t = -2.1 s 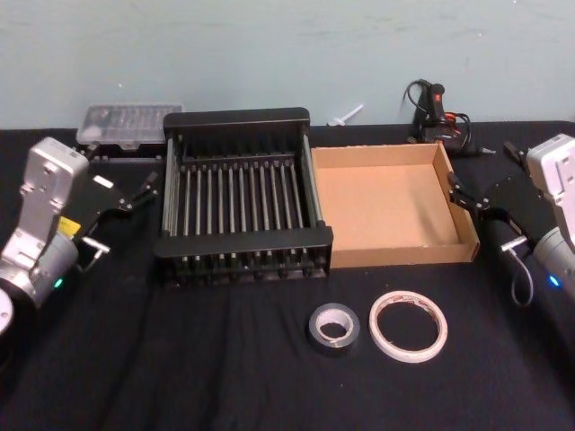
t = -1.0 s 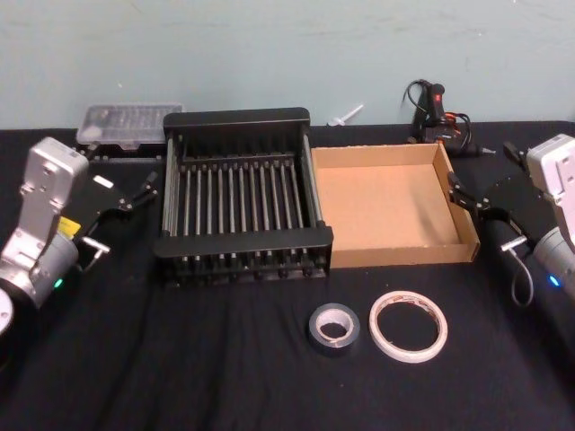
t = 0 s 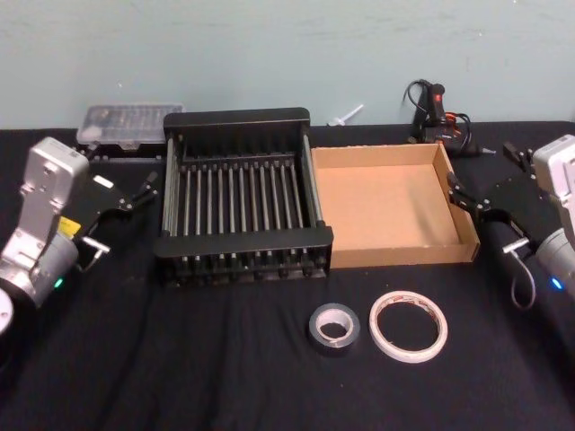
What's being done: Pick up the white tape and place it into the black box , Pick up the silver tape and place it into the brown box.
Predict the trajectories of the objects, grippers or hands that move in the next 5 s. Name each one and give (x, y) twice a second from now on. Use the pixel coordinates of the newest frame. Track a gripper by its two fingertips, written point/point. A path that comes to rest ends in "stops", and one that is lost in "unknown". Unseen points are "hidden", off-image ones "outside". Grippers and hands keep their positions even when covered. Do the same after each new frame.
robot's right gripper: (455, 174)/(508, 148) (449, 191)/(502, 166) (427, 233)/(478, 207) (420, 278)/(468, 253) (419, 303)/(466, 280) (418, 315)/(463, 292) (415, 317)/(461, 294) (413, 320)/(458, 296) (413, 320)/(459, 297) (417, 317)/(453, 298) (429, 312)/(443, 304)

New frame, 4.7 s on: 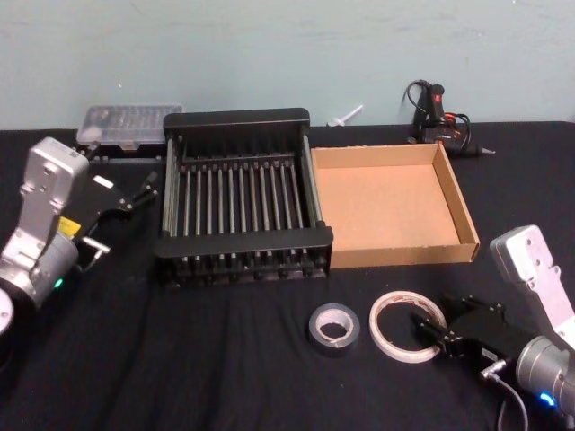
white tape roll: (408, 327) (411, 333) (411, 331) (421, 285) (420, 225) (388, 170) (338, 144) (289, 139) (263, 157) (270, 179) (277, 198)
robot's right gripper: (421, 315)/(449, 300) (434, 310)/(441, 307) (436, 309)/(441, 307) (447, 270)/(452, 268) (454, 204)/(460, 201) (421, 144)/(427, 140) (362, 110)/(367, 106) (306, 113)/(311, 109) (281, 132)/(286, 128) (280, 132)/(288, 126) (269, 138)/(295, 116)

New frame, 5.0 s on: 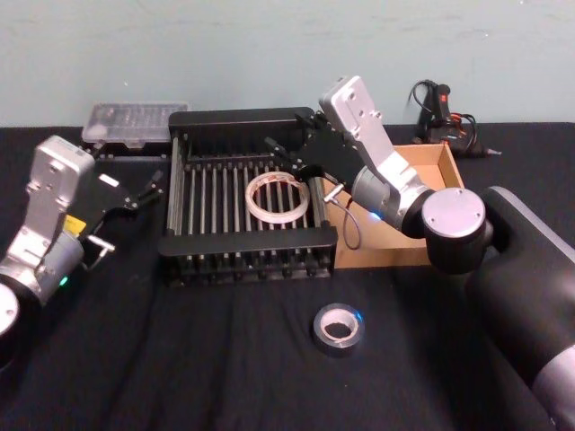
robot's right gripper: (269, 138)/(295, 116) (263, 145)/(303, 111) (268, 140)/(309, 106) (314, 133)/(359, 102) (365, 173)/(413, 145) (369, 251)/(415, 221) (350, 295)/(392, 262) (340, 317)/(380, 281) (339, 324)/(378, 288) (335, 321)/(374, 286) (338, 319)/(372, 288)

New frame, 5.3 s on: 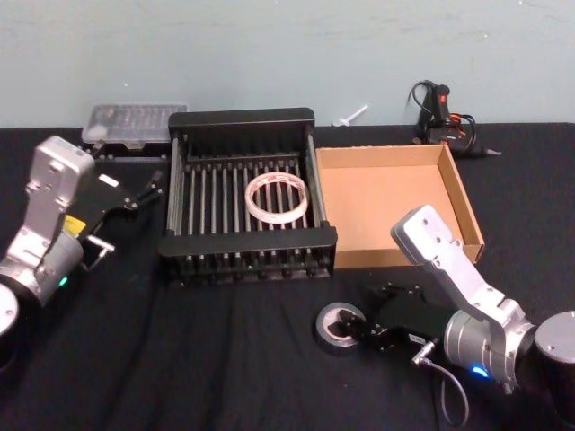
silver tape roll: (341, 329) (349, 325) (350, 319) (379, 263) (400, 201) (398, 184) (390, 178) (385, 178) (383, 184) (382, 190) (381, 192)
robot's right gripper: (343, 313)/(367, 292) (354, 306)/(360, 300) (356, 299)/(362, 293) (383, 250)/(390, 245) (415, 181)/(422, 178) (414, 146)/(421, 143) (397, 161)/(404, 158) (397, 161)/(404, 158) (385, 163)/(412, 154) (377, 166)/(421, 151) (378, 161)/(424, 146)

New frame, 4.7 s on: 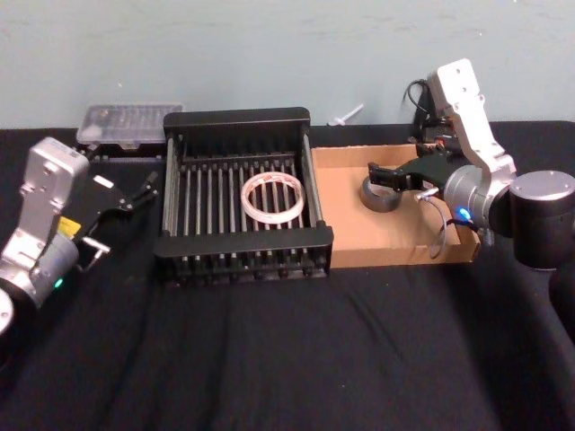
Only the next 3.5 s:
robot's right gripper: (377, 166)/(421, 151) (383, 154)/(430, 137) (411, 142)/(464, 123) (413, 156)/(467, 133) stops

